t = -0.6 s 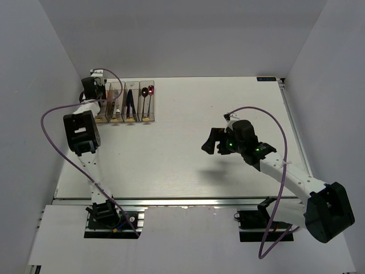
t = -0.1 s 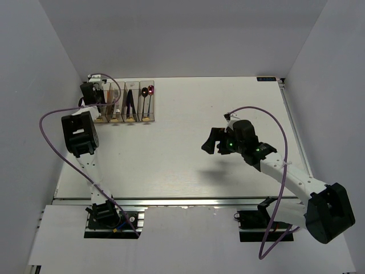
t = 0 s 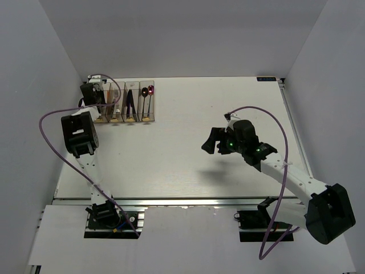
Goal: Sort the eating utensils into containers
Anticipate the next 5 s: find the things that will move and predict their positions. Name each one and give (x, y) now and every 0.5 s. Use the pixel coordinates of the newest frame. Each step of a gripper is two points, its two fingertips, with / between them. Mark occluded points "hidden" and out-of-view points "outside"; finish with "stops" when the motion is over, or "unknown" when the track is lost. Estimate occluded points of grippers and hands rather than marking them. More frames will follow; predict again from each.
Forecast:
robot's left gripper: (101, 99)/(101, 99) (96, 102)/(104, 101) (92, 88)/(101, 87) (100, 95)/(105, 95) (98, 95)/(104, 95) (96, 94)/(103, 93) (94, 92)/(101, 92) (96, 95)/(102, 94) (100, 99)/(102, 99) (92, 90)/(103, 89) (95, 94)/(108, 92)
robot's right gripper: (202, 146)/(217, 145) (202, 144)/(216, 143) (201, 145)/(215, 144) (200, 146)/(214, 146) (200, 147)/(214, 146) (200, 147)/(214, 146) (200, 147)/(214, 146) (199, 146)/(213, 146) (199, 146)/(213, 146) (199, 146)/(213, 145) (200, 139)/(214, 138)

